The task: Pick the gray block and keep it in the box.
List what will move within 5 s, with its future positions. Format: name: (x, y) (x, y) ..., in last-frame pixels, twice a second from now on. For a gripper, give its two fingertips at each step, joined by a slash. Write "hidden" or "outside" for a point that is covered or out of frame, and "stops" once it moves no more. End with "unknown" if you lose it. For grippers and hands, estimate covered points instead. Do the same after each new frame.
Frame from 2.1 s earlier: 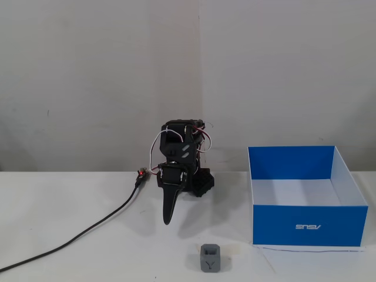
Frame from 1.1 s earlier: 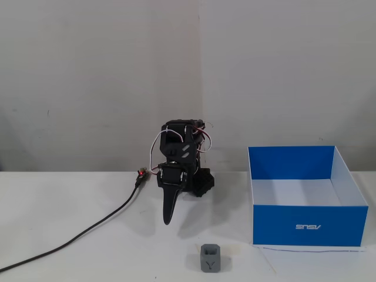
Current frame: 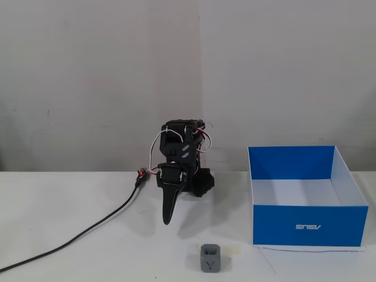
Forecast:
gray block: (210, 258) (210, 258) (210, 258) (210, 258) (210, 258) (210, 258) (210, 258) (210, 259) (212, 260) (219, 254) (231, 235)
gripper: (170, 225)/(170, 225) (176, 216)/(176, 216) (186, 210)/(186, 210) (200, 209)/(200, 210) (204, 220)/(202, 228) (209, 235)/(207, 248) (211, 246)/(209, 263) (214, 255)/(212, 270) (215, 256)/(214, 267) (215, 255)/(215, 265) (231, 233)/(232, 240)

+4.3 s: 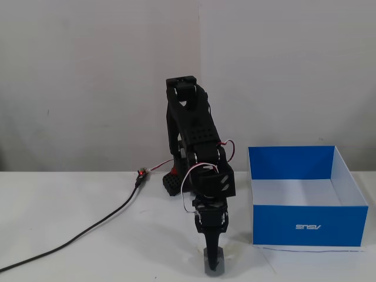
gray block: (214, 261) (226, 243) (260, 201) (294, 164) (287, 179) (267, 208) stops
gripper: (216, 256)/(215, 266) (220, 245)/(219, 254) (257, 205)/(262, 208) (288, 165)/(300, 162) (292, 168)/(314, 164) (273, 178)/(275, 178) (214, 206)/(214, 206) (178, 220)/(178, 220) (177, 225)/(177, 225) stops

